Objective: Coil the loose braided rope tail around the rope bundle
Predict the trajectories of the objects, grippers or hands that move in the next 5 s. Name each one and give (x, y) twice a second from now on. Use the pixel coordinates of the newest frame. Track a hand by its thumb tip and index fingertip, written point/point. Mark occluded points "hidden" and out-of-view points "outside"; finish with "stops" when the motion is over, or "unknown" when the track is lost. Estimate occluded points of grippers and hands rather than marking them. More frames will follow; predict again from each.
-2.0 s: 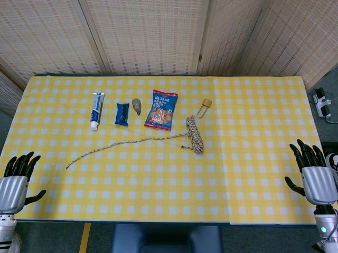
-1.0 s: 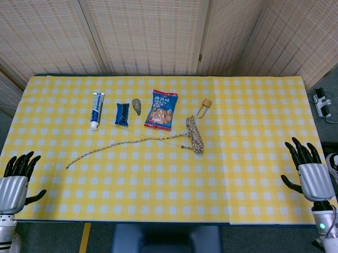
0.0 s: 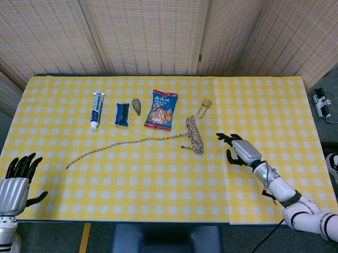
braided rope bundle: (181, 139) (180, 139) (181, 138) (181, 138) (181, 138) (181, 139) (183, 141) (183, 141) (184, 141) (189, 142) (188, 144)
left robot hand: (48, 192)/(42, 158) (48, 193)/(42, 159) (46, 194)/(41, 160) (48, 195)/(43, 162) (47, 196)/(42, 163) (47, 197)/(42, 163) (47, 197)/(43, 163) (48, 195)/(44, 162) (54, 188)/(53, 156) (86, 167)/(89, 148) (92, 158)/(93, 145)
right robot hand: (228, 150)/(218, 138) (209, 153)/(199, 142) (189, 160)/(176, 150) (202, 150)/(187, 128) (206, 140)/(191, 120) (202, 143)/(189, 127) (202, 143)/(192, 132) (200, 142)/(192, 131) (201, 142)/(193, 132) (206, 144)/(202, 135) (205, 146)/(201, 137)

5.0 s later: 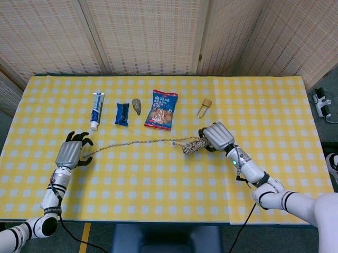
braided rope bundle: (188, 144) (187, 145) (187, 145) (187, 145) (187, 145) (186, 145) (171, 154) (158, 160) (148, 157) (143, 154) (140, 160)
left robot hand: (92, 158)/(93, 145) (93, 157)/(94, 146) (94, 156)/(95, 148) (94, 155)/(94, 150) (93, 152)/(93, 150) (93, 150)/(93, 148) (98, 137)/(99, 134) (119, 131)/(121, 128) (126, 137)/(127, 134) (116, 139)/(118, 137) (129, 134)/(130, 131)
right robot hand: (205, 146)/(201, 137) (204, 147)/(200, 138) (203, 147)/(199, 138) (203, 147)/(199, 139) (203, 148)/(199, 139) (202, 148)/(199, 139) (187, 159)/(183, 150) (170, 165)/(166, 155) (158, 163)/(156, 153) (152, 160)/(152, 150) (145, 168)/(145, 157)

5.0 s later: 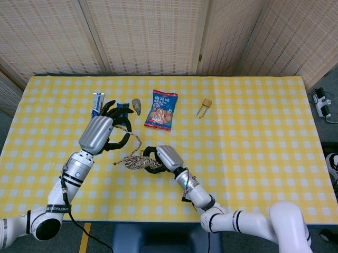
braided rope bundle: (140, 160) (142, 147) (157, 129) (169, 126) (166, 141) (156, 160) (148, 168) (141, 168) (142, 160) (150, 143) (159, 130)
left robot hand: (129, 134)/(130, 131) (140, 155)/(142, 153) (115, 156)/(117, 153) (93, 150)/(93, 147) (87, 143)/(88, 140) (94, 135)/(95, 132) (117, 132)/(118, 130) (136, 141)/(138, 139) (140, 153)/(143, 150) (131, 158)/(133, 155) (114, 154)/(116, 151)
right robot hand: (145, 168)/(145, 157) (149, 159)/(146, 141) (163, 138)/(167, 123) (177, 136)/(183, 117) (176, 148)/(177, 130) (167, 168)/(164, 153) (157, 175)/(154, 162) (146, 176)/(146, 163) (144, 168)/(146, 154) (152, 152)/(156, 136) (163, 140)/(168, 124)

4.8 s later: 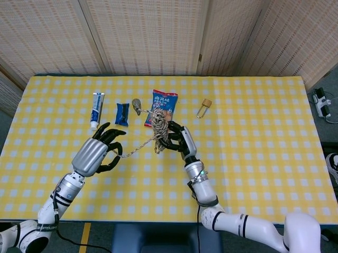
braided rope bundle: (157, 130) (161, 131) (157, 140) (146, 159) (141, 170) (140, 170) (140, 163) (142, 154) (145, 142) (151, 135) (152, 133)
left robot hand: (119, 157)/(121, 154) (106, 150)/(108, 147) (104, 146)/(105, 144) (116, 145)/(118, 143) (127, 142)/(129, 140) (136, 143)/(138, 140) (143, 149)/(146, 147) (144, 153)/(147, 150) (141, 152)/(143, 150) (138, 149)/(139, 146) (134, 148)/(136, 146)
right robot hand: (160, 140)/(166, 124) (167, 141)/(170, 123) (165, 148)/(166, 131) (155, 165)/(152, 150) (150, 174)/(146, 161) (146, 175)/(144, 162) (142, 168)/(143, 154) (143, 161)/(145, 144) (147, 151)/(151, 136) (152, 142)/(159, 131) (154, 141)/(159, 129)

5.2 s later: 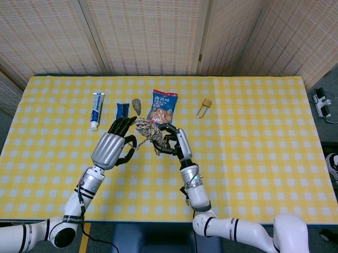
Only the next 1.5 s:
braided rope bundle: (151, 133) (150, 133) (157, 131) (164, 133)
left robot hand: (133, 149)/(135, 147) (128, 149)/(130, 142) (108, 147)/(113, 126) (80, 147)/(82, 126)
right robot hand: (154, 142)/(158, 129) (155, 142)/(158, 128) (162, 140)/(165, 125) (170, 140)/(172, 126)

